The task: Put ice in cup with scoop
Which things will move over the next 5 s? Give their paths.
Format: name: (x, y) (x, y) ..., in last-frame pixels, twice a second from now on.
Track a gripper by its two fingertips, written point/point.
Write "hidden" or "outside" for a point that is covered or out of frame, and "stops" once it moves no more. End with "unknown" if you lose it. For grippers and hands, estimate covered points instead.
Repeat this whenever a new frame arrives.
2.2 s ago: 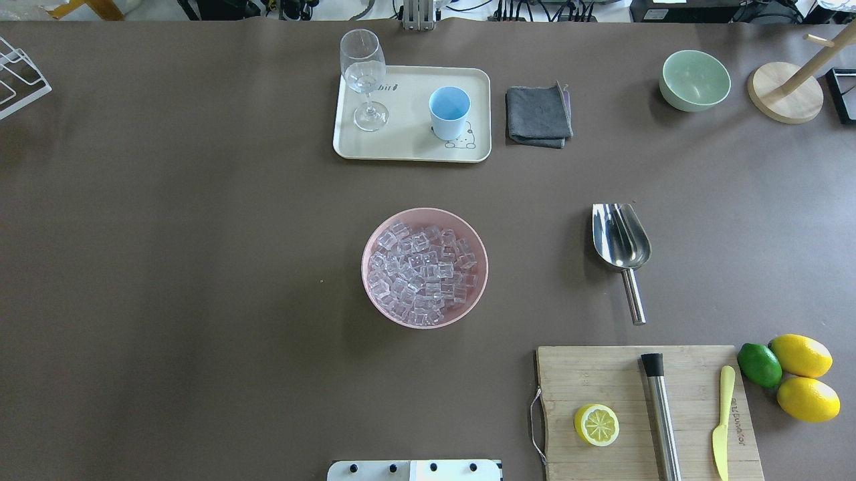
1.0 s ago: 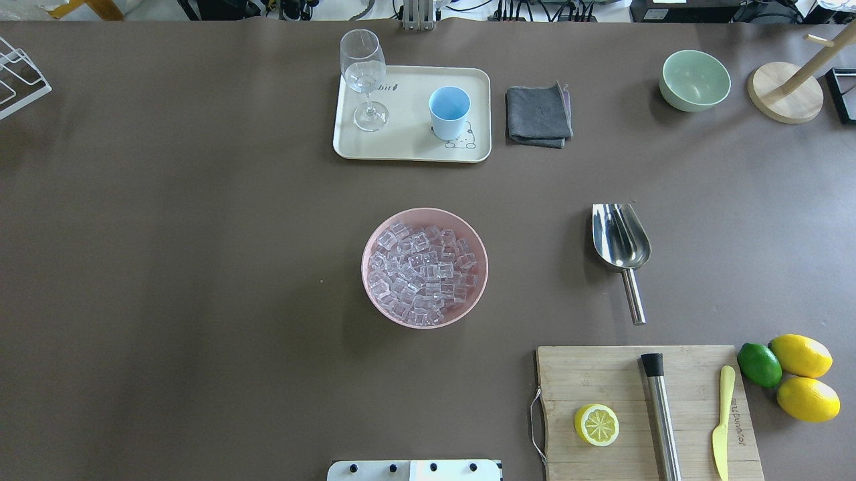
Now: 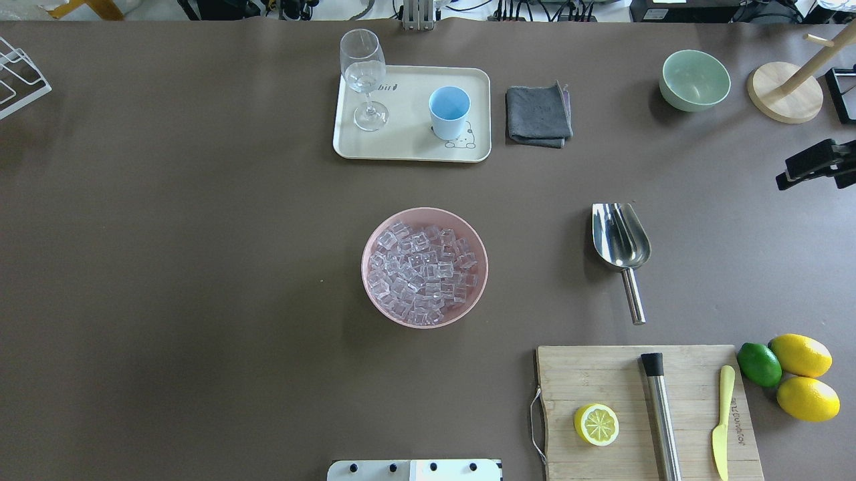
metal scoop: (623, 254) (623, 254) (623, 254) (623, 254) (623, 254) (623, 254) (623, 254) (624, 254) (626, 253) (637, 230) (674, 169)
robot's left gripper: outside outside/(9, 188) (57, 160)/(79, 196) (127, 170)/(143, 212) (170, 179)/(181, 226) (219, 205)/(228, 255) (263, 236)/(265, 288) (284, 235)/(285, 285) (306, 231)/(306, 280) (315, 228)/(314, 275) (329, 225)/(329, 271)
robot's right gripper: (735, 195)/(788, 194) (651, 237)/(706, 240) (618, 274)/(671, 277) (600, 288)/(650, 291) (606, 299)/(656, 305) (608, 303)/(655, 308) (609, 309)/(649, 312) (613, 313)/(641, 315) (621, 315)/(633, 316) (643, 293)/(655, 292) (714, 227)/(725, 221)

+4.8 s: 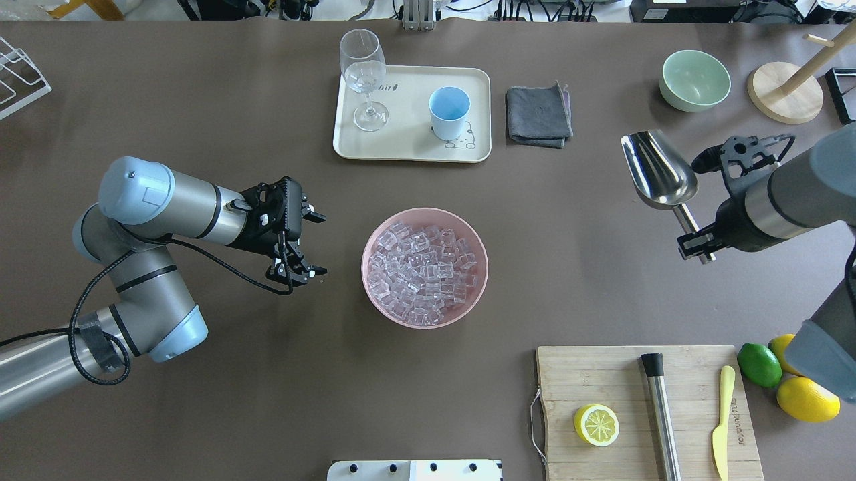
metal scoop: (665, 186) (682, 155) (680, 157) (660, 185) (639, 212) (616, 237) (565, 247) (537, 251) (517, 255) (496, 262) (478, 268)
robot's left gripper: (322, 225)/(322, 272) (335, 230)/(333, 277) (351, 233)/(347, 280) (356, 236)/(352, 283) (360, 243)/(355, 291) (362, 247)/(357, 295) stops
robot's right gripper: (680, 256)/(692, 252) (734, 215)/(743, 206) (768, 219)/(775, 208) (789, 221)/(795, 208) (731, 249)/(733, 234) (674, 262)/(675, 248) (638, 274)/(639, 259) (604, 277)/(607, 263) (591, 287)/(594, 272) (571, 291)/(576, 276) (549, 299)/(554, 285)

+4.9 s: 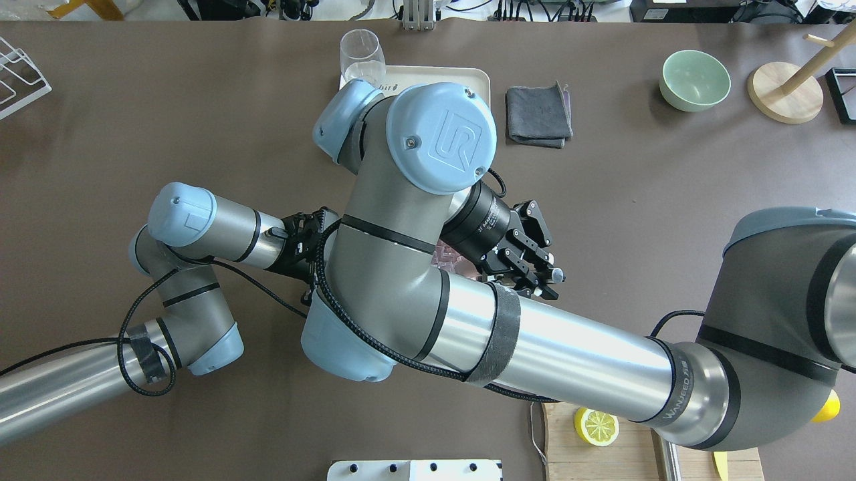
metal scoop: (479, 267) (472, 272) (465, 276) (459, 280) (454, 285) (452, 288) (454, 291) (457, 294) (457, 298) (458, 297) (465, 281)
clear ice cube: hidden hidden hidden hidden hidden (381, 287) (384, 290) (386, 292) (377, 296) (363, 312) (341, 362)
clear ice cube: hidden hidden hidden hidden hidden (398, 293) (400, 294) (402, 295) (392, 303) (383, 319) (379, 353)
robot's right gripper: (553, 298)/(558, 284) (537, 304)/(542, 291) (532, 308)/(537, 295) (526, 305)/(530, 292) (541, 308)/(544, 295) (543, 310)/(545, 297) (541, 310)/(542, 297) (539, 314)/(540, 302) (533, 320)/(533, 307) (534, 316)/(534, 303) (541, 296)/(541, 283)

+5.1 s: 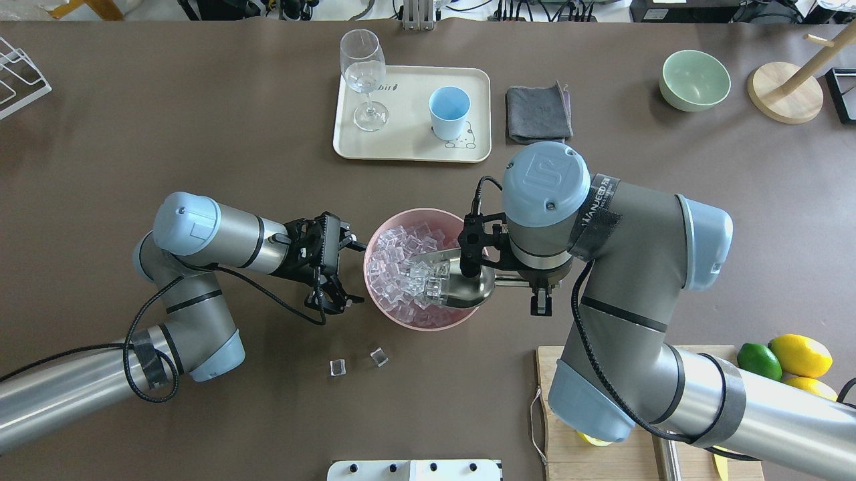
metal scoop: (465, 279) (468, 269) (462, 250) (461, 231) (469, 209) (494, 176) (506, 131) (504, 118) (501, 145) (488, 150) (474, 136)
small heap of clear ice cubes: (421, 278) (427, 269) (420, 248) (419, 227) (431, 202) (462, 163) (483, 114) (490, 104) (490, 134) (477, 139) (461, 123)
robot's left gripper: (364, 254)/(360, 301) (364, 255)/(360, 302) (365, 257)/(361, 304) (363, 258)/(359, 304) (358, 251)/(355, 297) (335, 231)/(332, 277) (284, 206)/(285, 250) (191, 185)/(199, 221) (114, 173)/(131, 203) (56, 171)/(81, 197) (39, 171)/(67, 197)
robot's right gripper: (541, 294)/(542, 281) (540, 284)/(540, 272) (531, 278)/(533, 266) (534, 249)/(535, 237) (541, 236)/(544, 224) (552, 237)/(560, 227) (542, 184)/(553, 177) (531, 194)/(542, 188) (523, 231)/(534, 227) (497, 210)/(509, 208) (470, 185)/(482, 185)

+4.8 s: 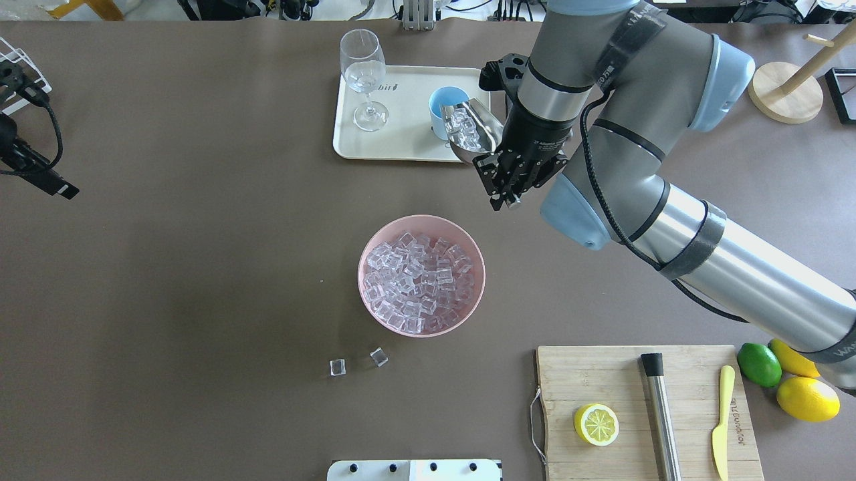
metal scoop: (477, 139) (470, 132) (462, 124) (459, 124) (458, 125) (457, 126) (458, 127) (460, 127) (463, 128) (464, 127) (492, 136)
small heap of clear ice cubes: (464, 128) (458, 116) (452, 104) (450, 104) (449, 106) (448, 110) stops
robot's left gripper: (44, 171)/(70, 197) (28, 167)/(59, 193) outside/(13, 185) outside outside outside outside outside outside outside outside
robot's right gripper: (479, 196)/(491, 195) (470, 175)/(482, 176) (470, 175)/(482, 176) (462, 179)/(474, 182) (461, 177)/(473, 180) (462, 175)/(474, 179) (463, 173)/(475, 177) (464, 168)/(476, 173) (464, 163)/(476, 169) (464, 163)/(476, 169) (481, 169)/(493, 174)

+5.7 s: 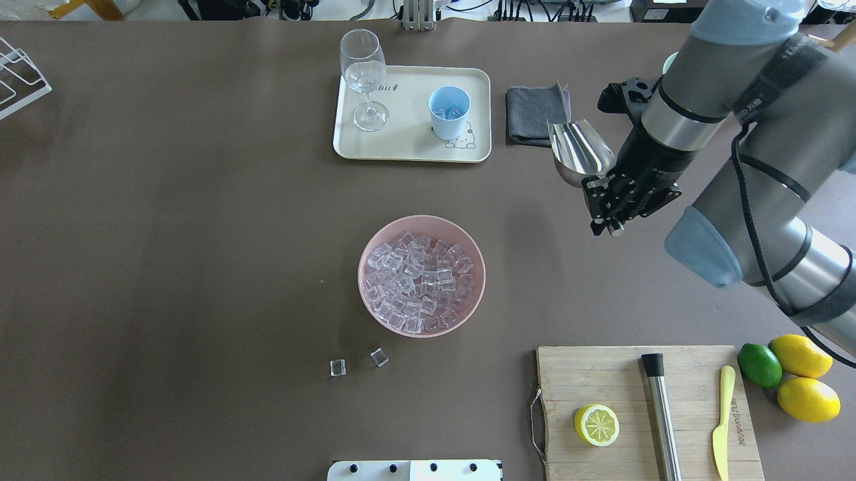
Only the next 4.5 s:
metal scoop: (584, 164) (605, 189) (625, 214) (625, 239) (625, 255) stops
robot's right gripper: (604, 241)/(617, 240) (641, 281)/(654, 280) (634, 292)/(646, 292) (620, 313)/(632, 313) (622, 319)/(634, 320) (610, 320)/(648, 321) (610, 313)/(661, 314) (668, 283)/(720, 279) (794, 259)/(849, 252) outside

